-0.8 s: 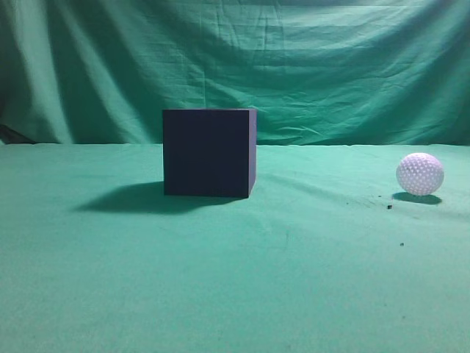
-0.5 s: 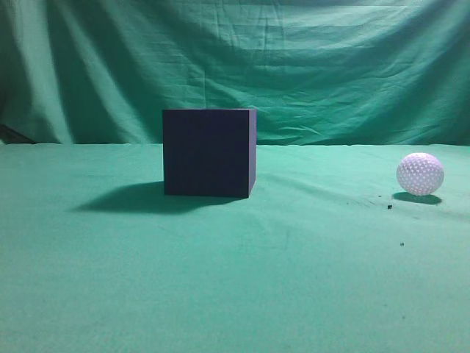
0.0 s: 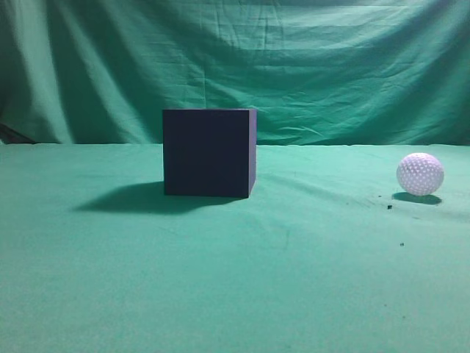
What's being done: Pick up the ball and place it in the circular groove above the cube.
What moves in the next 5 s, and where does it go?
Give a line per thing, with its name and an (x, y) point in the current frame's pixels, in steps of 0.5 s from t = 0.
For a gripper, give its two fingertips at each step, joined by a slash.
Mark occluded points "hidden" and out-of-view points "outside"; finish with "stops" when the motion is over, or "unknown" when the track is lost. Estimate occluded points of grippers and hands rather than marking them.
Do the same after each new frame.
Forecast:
white dimpled ball: (420, 174) (420, 174) (420, 174) (420, 174) (420, 174) (420, 174) (420, 174) (379, 120) (277, 59) (214, 82) (214, 100)
robot's right gripper: outside outside outside outside outside (425, 134)/(467, 132) (402, 187)/(440, 182) (396, 165)/(421, 164) (217, 37)/(242, 43) (199, 101)/(223, 103) (186, 60)/(230, 64)

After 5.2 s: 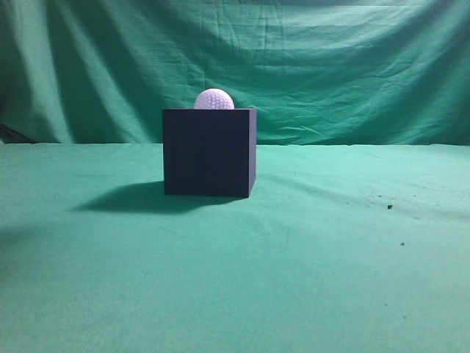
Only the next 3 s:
robot's right gripper: (238, 4)/(247, 5) outside outside stops

